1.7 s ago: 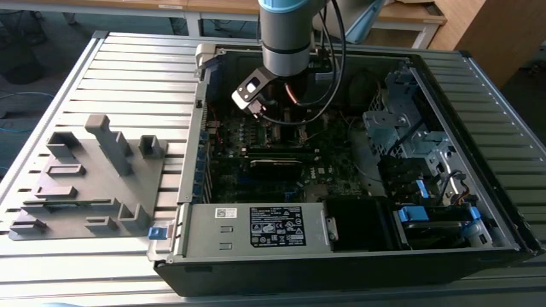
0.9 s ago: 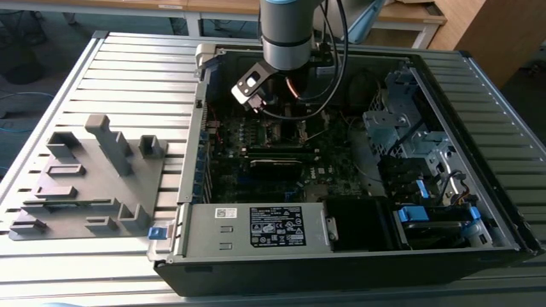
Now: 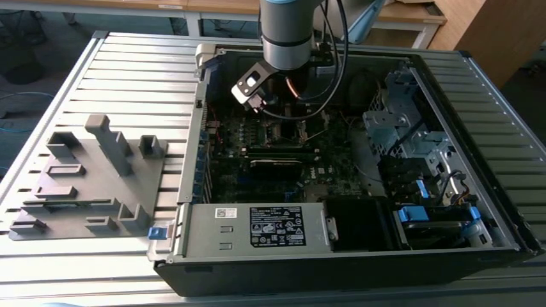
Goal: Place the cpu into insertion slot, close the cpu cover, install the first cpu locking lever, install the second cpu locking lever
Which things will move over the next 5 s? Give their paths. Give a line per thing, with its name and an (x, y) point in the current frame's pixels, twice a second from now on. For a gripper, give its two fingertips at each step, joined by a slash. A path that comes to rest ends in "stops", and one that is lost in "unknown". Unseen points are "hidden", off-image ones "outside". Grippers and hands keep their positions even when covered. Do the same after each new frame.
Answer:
gripper: (291, 141)/(288, 121) (290, 139)/(289, 124) (290, 135)/(289, 129) stops

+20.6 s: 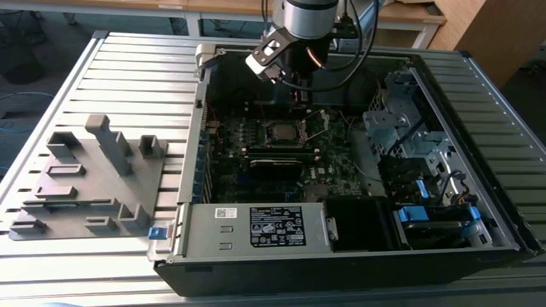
gripper: (299, 116)/(299, 116) (301, 116)/(301, 116) (302, 116)/(302, 116) (302, 115)/(302, 115) (302, 115)/(302, 115) (304, 115)/(303, 115) (307, 115)/(307, 115) stops

